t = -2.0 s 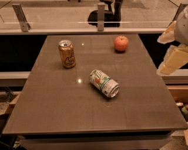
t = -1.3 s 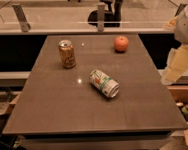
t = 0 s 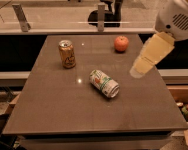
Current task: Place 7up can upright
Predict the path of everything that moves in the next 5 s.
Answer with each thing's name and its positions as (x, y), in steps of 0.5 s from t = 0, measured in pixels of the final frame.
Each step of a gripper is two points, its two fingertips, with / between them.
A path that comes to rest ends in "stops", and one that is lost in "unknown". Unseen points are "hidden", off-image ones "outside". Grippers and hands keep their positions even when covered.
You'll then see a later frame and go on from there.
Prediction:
white and green 7up can: (104, 84) (104, 84) (104, 84) (104, 84) (104, 84) (104, 84) (104, 84) (104, 84) (105, 83) (107, 82) (108, 81)
robot gripper with yellow fingers: (135, 75)/(150, 40) (118, 74)/(136, 41) (117, 74)/(134, 42) (113, 77)/(130, 46) (103, 88)/(122, 56) (95, 96)/(115, 64) (90, 97)/(111, 66) (85, 98)/(107, 68) (87, 95)/(106, 70) (93, 90)/(106, 72) (98, 85)/(107, 74)

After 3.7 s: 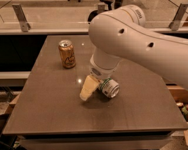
white and green 7up can: (104, 84) (106, 83) (107, 82) (108, 81) (111, 80) (116, 78) (123, 76) (131, 70) (137, 65) (131, 66) (125, 68)
robot gripper with yellow fingers: (83, 98)/(105, 69) (89, 93)/(106, 71) (95, 88)/(106, 73) (99, 85)/(107, 74) (100, 83)/(109, 73) (104, 81)/(112, 71) (111, 77)/(118, 67) (119, 69)/(127, 58) (124, 62)/(135, 50) (120, 64)/(132, 51) (116, 66)/(129, 52)

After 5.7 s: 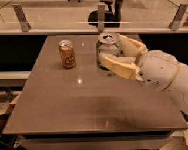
white and green 7up can: (108, 55) (96, 53) (91, 56) (90, 61) (92, 67) (93, 72) stops
robot gripper with yellow fingers: (100, 56)/(116, 37) (87, 55)/(103, 35) (82, 57)/(98, 39) (81, 60)/(96, 46) (83, 67)/(98, 54) (85, 71)/(99, 60) (85, 72)/(99, 62) stops

